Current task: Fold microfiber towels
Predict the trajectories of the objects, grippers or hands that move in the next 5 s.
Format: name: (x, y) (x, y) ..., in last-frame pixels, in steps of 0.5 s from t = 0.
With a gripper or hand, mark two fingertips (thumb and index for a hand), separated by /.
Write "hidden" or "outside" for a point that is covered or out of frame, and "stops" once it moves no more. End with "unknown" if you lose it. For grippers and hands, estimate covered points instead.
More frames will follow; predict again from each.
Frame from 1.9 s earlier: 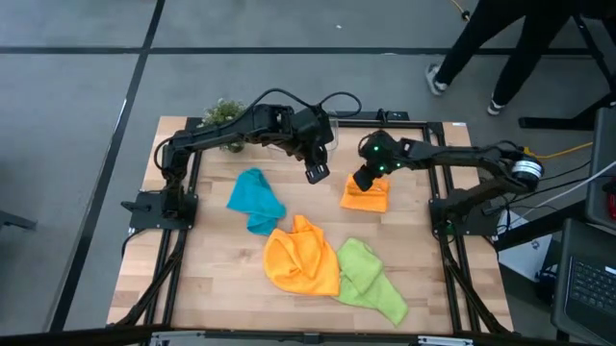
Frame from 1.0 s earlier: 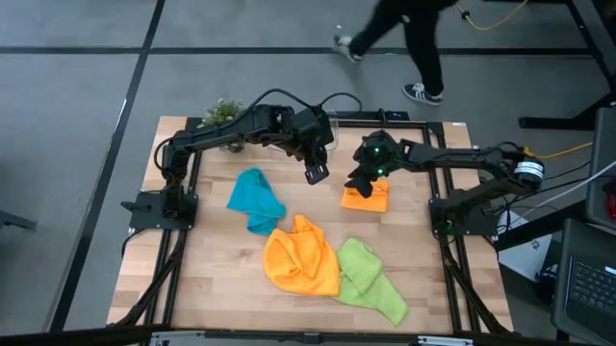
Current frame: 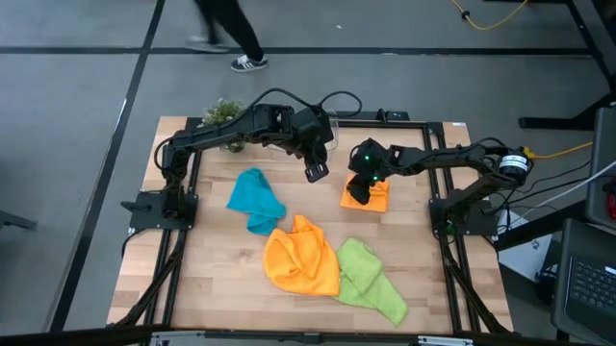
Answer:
small folded orange towel: (365, 192) (372, 190) (379, 188) (381, 188) (384, 187) (378, 194) (374, 209) (373, 216) stops
robot's left gripper: (322, 152)/(325, 159) (322, 152)/(325, 159) (322, 152)/(325, 159) (323, 151)/(326, 158) (322, 154)/(325, 161) (322, 156)/(325, 163) (322, 156)/(325, 163) (324, 164)/(326, 171) (349, 197)/(350, 203) (352, 201)/(353, 209) (348, 190)/(351, 201)
robot's right gripper: (347, 188)/(349, 185) (357, 175)/(357, 175) (376, 168)/(376, 168) (381, 171)/(383, 170) (401, 171)/(403, 169) (379, 171)/(380, 170) (360, 200)/(360, 200) (374, 190)/(374, 189) (411, 208)/(412, 207) (401, 225)/(403, 223) (390, 224)/(397, 217)

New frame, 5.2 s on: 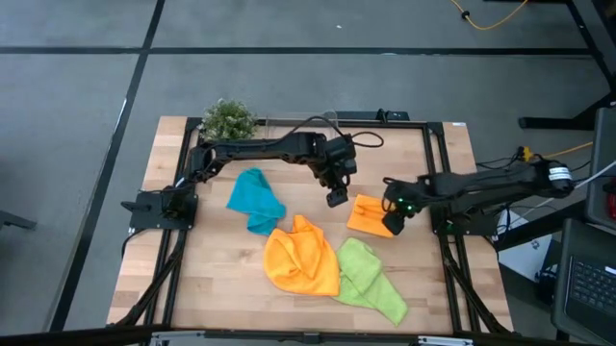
robot's left gripper: (343, 190)/(346, 201) (341, 191)/(344, 203) (349, 206)/(352, 216) (354, 207)/(358, 217) (353, 211)/(356, 221) (356, 208)/(357, 214) (356, 213)/(356, 213) (358, 222)/(358, 222) (360, 218)/(360, 218) (360, 217)/(360, 217) (358, 217)/(358, 223)
robot's right gripper: (385, 223)/(392, 215) (378, 208)/(385, 200) (389, 209)/(396, 200) (388, 218)/(393, 209) (386, 220)/(391, 211) (385, 216)/(390, 207) (383, 215)/(387, 205) (383, 216)/(386, 205) (381, 220)/(382, 210) stops

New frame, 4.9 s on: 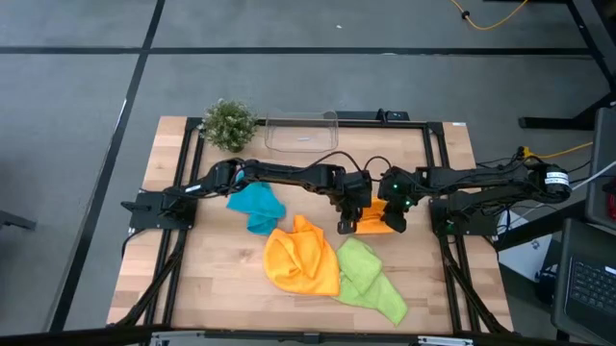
small folded orange towel: (372, 214) (372, 215) (371, 215) (371, 215) (371, 215) (371, 215) (371, 210) (372, 206) (372, 201) (373, 198) (375, 197)
robot's left gripper: (358, 217)/(358, 221) (357, 218)/(357, 227) (352, 218)/(352, 228) (353, 218)/(353, 228) (353, 219)/(353, 223) (353, 220)/(353, 220) (355, 216)/(355, 216) (357, 201)/(357, 201) (358, 191)/(358, 191) (357, 188)/(357, 189) (355, 175)/(356, 184)
robot's right gripper: (381, 221)/(382, 215) (380, 223)/(381, 215) (379, 223)/(380, 214) (380, 223)/(381, 214) (380, 222)/(381, 218) (380, 220)/(381, 220) (382, 210)/(382, 210) (383, 200)/(384, 200) (385, 196)/(385, 195) stops

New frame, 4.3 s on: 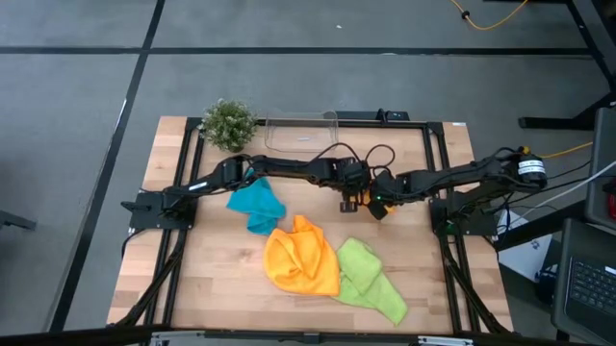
robot's left gripper: (357, 188)/(357, 189) (356, 180)/(356, 187) (354, 177)/(356, 185) (356, 173)/(358, 181) (356, 186)/(357, 193) stops
robot's right gripper: (385, 196)/(385, 196) (384, 196)/(386, 194) (388, 194)/(390, 193) (387, 193)/(390, 191) (387, 193)/(389, 192) (387, 194)/(389, 192) (386, 193)/(389, 192) (386, 195)/(388, 193) (386, 197)/(394, 191) (382, 189)/(392, 180) (380, 211)/(388, 201)

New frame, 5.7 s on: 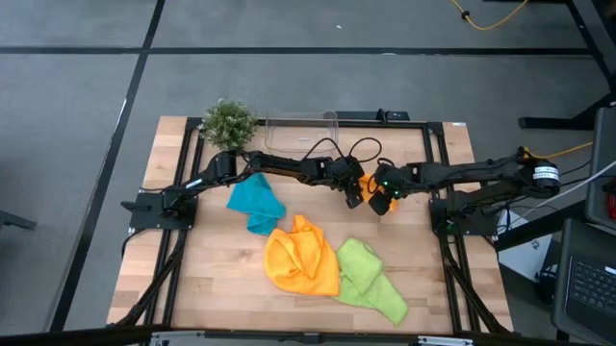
robot's left gripper: (359, 183)/(362, 190) (359, 183)/(362, 190) (364, 182)/(367, 189) (363, 184)/(366, 194) (362, 186)/(364, 197) (359, 180)/(362, 192) (357, 174)/(359, 186) (338, 153)/(344, 164) (326, 142)/(333, 154) stops

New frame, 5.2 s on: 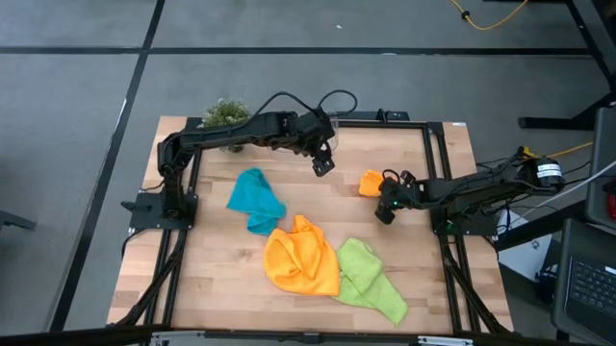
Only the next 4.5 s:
small folded orange towel: (381, 186) (371, 197) (352, 171) (334, 145) (308, 122) (304, 128) (304, 130) (304, 144) (304, 157) (304, 159)
clear plastic container: (301, 133) (301, 133) (301, 133) (301, 133) (301, 133) (301, 133) (301, 134) (302, 143) (303, 151) (302, 153)
human hand: outside outside outside outside outside (375, 326)/(345, 319) (368, 316)/(332, 310) (363, 331)/(328, 321) (355, 343)/(321, 333) (346, 343)/(316, 329)
robot's left gripper: (323, 144)/(330, 156) (313, 134)/(321, 146) (309, 128)/(317, 140) (306, 131)/(315, 143) (295, 129)/(304, 142) (285, 127)/(294, 140) stops
robot's right gripper: (382, 197)/(384, 194) (371, 207)/(371, 207) (357, 204)/(358, 204) (340, 159)/(340, 159) (309, 125)/(309, 124) (306, 126)/(306, 125) (305, 126)/(305, 125) (306, 158)/(304, 146) (303, 160)/(300, 146) (293, 164)/(293, 150)

